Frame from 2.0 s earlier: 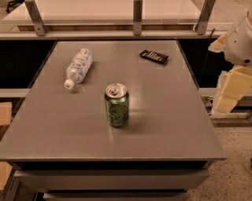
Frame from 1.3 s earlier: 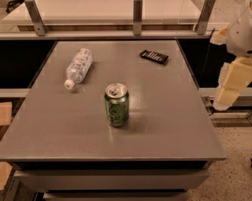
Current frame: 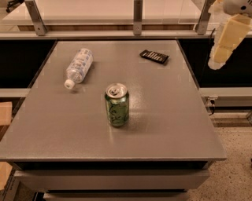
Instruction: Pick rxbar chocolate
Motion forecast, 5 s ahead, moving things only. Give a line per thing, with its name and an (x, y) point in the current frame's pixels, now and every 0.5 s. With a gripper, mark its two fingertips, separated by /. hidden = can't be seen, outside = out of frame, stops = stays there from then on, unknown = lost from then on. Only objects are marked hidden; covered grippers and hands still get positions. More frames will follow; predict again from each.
robot gripper: (214, 67)/(209, 10) (203, 56)/(204, 8) (193, 48)/(198, 9) (190, 45)/(195, 11) (182, 44)/(189, 13) (175, 42)/(183, 14) (172, 40)/(180, 14) (169, 42)/(177, 18) (164, 49)/(172, 26) (158, 57)/(165, 34) (155, 55)/(162, 33)

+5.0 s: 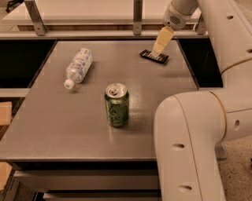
robot gripper: (155, 55)/(162, 33) (152, 60)/(159, 39) (152, 62)/(159, 41) (151, 63)/(158, 42) (151, 64)/(158, 43) (151, 65)/(158, 44) (150, 66)/(156, 45) (150, 66)/(157, 46) (151, 67)/(157, 47) (151, 68)/(157, 47) (150, 69)/(157, 48)

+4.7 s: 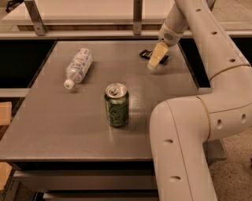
black chocolate RXBAR: (154, 57) (154, 57) (154, 57) (154, 57) (154, 57) (153, 60) (152, 62) (152, 58) (152, 55) (151, 53) (152, 51)
robot gripper: (151, 68)/(157, 47) (150, 70)/(157, 49) (149, 71)/(156, 50) (148, 70)/(155, 51) (148, 68)/(154, 53) (149, 67)/(153, 56) (149, 66)/(153, 58) (149, 63)/(152, 55) (148, 60)/(152, 52) (148, 58)/(151, 49) (148, 55)/(152, 47)

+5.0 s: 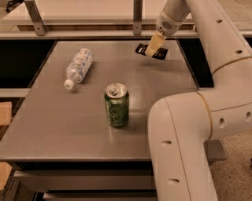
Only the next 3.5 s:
black chocolate RXBAR: (152, 51) (153, 51) (153, 53) (153, 57) (152, 63) (151, 65) (151, 57) (152, 51)
robot gripper: (148, 55)/(152, 47) (150, 55)/(153, 47) (150, 57)/(154, 48) (150, 62)/(153, 52) (149, 68)/(153, 58) (148, 70)/(152, 60) (147, 63)/(151, 52) (148, 57)/(152, 46)

